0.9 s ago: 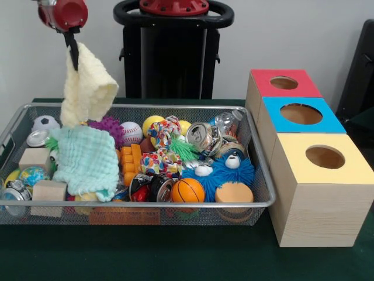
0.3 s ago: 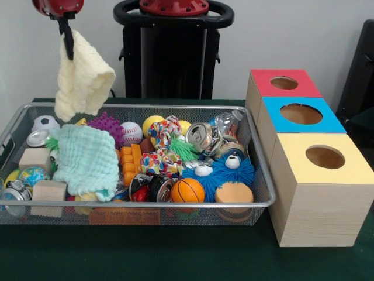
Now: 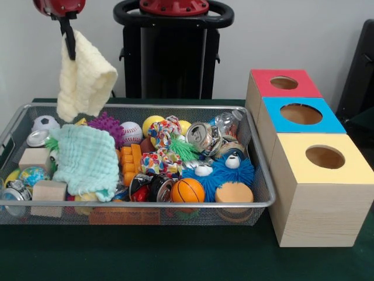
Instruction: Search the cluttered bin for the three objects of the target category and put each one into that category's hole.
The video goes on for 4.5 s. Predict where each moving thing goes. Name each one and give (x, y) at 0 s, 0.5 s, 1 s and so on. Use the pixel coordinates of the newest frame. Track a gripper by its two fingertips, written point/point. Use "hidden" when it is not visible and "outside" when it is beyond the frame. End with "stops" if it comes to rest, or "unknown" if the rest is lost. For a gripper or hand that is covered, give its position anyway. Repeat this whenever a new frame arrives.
pale yellow cloth: (85, 78) (88, 79) (88, 79) (97, 96) (108, 130) (113, 148) stops
gripper: (70, 57)/(70, 57) (72, 57)/(72, 57) (72, 57)/(72, 57) (79, 58)/(79, 58) (86, 57)/(72, 55) (84, 57)/(70, 55) (133, 84)/(114, 81) (185, 122)/(163, 118) (186, 135)/(165, 131) (191, 144)/(173, 139)

